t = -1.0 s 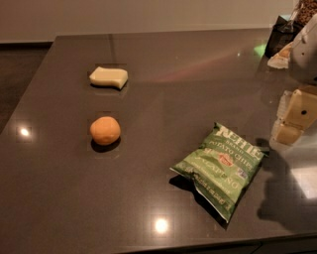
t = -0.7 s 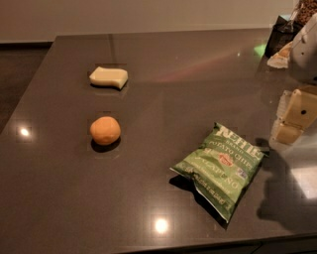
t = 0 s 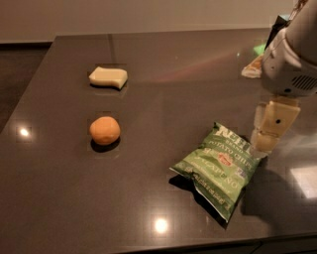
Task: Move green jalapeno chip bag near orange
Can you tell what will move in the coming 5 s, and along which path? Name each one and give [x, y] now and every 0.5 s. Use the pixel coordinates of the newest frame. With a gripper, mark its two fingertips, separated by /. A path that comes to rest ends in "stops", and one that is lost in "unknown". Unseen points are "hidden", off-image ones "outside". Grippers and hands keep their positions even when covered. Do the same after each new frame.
green jalapeno chip bag: [221, 169] [221, 169] [221, 169] [221, 168] [222, 166] [223, 155] [220, 137] [211, 110] [194, 80] [181, 75] [169, 69]
robot gripper: [258, 154]/[244, 73] [240, 165]/[221, 88] [231, 173]/[208, 101] [232, 175]/[206, 112] [231, 175]/[207, 126] [229, 163]/[215, 134] [224, 138]/[219, 124] [215, 111]/[211, 99] [198, 82]/[196, 71] [185, 77]/[184, 67] [172, 72]/[172, 63]

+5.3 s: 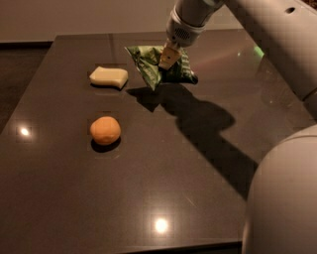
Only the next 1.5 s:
green jalapeno chip bag: [161, 65] [158, 71] [156, 77] [154, 80]
robot gripper: [163, 68]/[164, 60] [159, 71]/[161, 57] [154, 75]/[158, 54] [151, 77]/[156, 53]

